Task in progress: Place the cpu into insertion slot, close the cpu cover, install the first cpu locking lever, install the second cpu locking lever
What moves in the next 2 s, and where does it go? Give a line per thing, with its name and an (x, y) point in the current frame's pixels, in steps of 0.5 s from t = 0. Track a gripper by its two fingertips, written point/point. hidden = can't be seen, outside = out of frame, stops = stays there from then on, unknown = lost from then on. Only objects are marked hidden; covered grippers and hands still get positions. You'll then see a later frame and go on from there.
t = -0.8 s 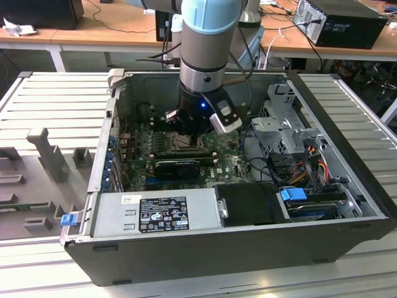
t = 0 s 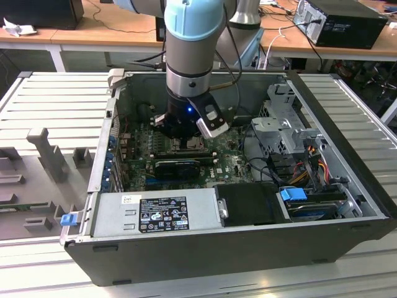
gripper: (183, 148)/(183, 148) (179, 151)/(179, 151) (177, 151)/(177, 151) (175, 152)/(174, 152) (172, 152)/(171, 152)

